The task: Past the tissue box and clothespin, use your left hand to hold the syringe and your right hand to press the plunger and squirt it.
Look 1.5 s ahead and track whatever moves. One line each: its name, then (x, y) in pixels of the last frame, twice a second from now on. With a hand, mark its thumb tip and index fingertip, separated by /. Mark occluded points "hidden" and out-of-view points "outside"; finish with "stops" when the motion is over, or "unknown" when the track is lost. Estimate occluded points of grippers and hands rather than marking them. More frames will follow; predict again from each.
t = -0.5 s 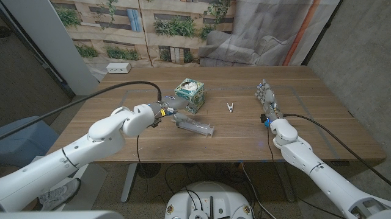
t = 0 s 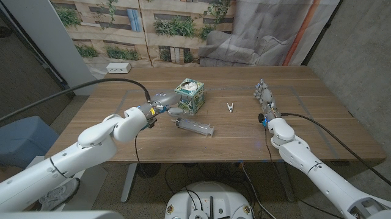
left robot hand: (185, 111)/(181, 96) (179, 101)/(176, 87) (174, 91)/(170, 80) (169, 84)/(163, 77)

